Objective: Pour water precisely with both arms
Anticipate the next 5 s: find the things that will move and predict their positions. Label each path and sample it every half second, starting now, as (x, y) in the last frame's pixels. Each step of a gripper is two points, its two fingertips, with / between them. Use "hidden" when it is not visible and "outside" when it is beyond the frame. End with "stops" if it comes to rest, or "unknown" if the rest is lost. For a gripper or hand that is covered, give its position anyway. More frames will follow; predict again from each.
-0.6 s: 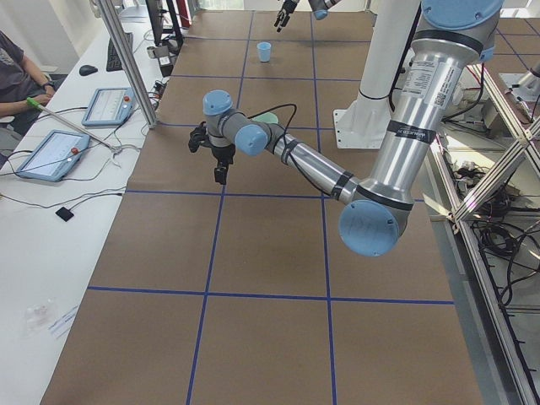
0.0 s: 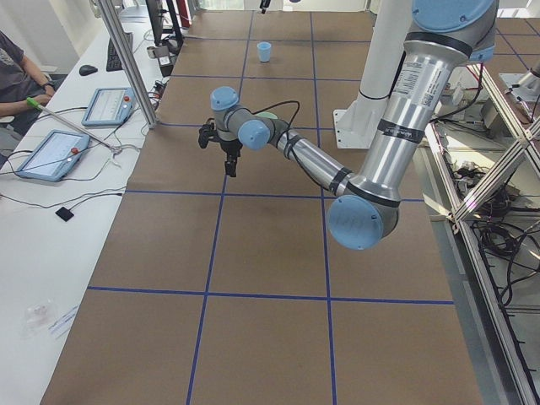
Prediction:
pale green bowl: (265, 123) (265, 123) (265, 123) (265, 123) (264, 124) (259, 135) (253, 145) (247, 156) (254, 201) (257, 222) (257, 227)
robot's left gripper: (233, 177)/(237, 158) (256, 144)/(258, 128) (266, 140)/(267, 126) (266, 137)/(268, 125) (265, 138)/(266, 127) (265, 133)/(265, 132) (253, 126)/(253, 125) (245, 167)/(245, 167) (253, 218)/(253, 217) (256, 237)/(256, 235) (249, 243)/(251, 230)
robot's right gripper: (263, 12)/(261, 7) (257, 6)/(254, 0) outside outside outside outside outside outside outside stops

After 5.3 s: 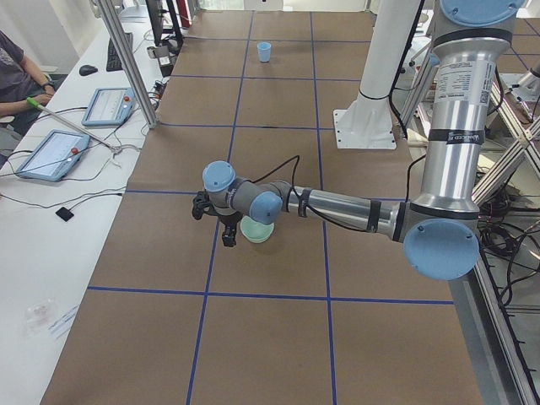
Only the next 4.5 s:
robot's left gripper: (233, 244)/(239, 220) (214, 267)/(225, 242) (215, 278)/(225, 251) (218, 278)/(226, 250) (222, 274)/(229, 246) stops
robot's right gripper: outside (264, 3)/outside (265, 10)/(262, 2) (266, 13)/(263, 6) stops

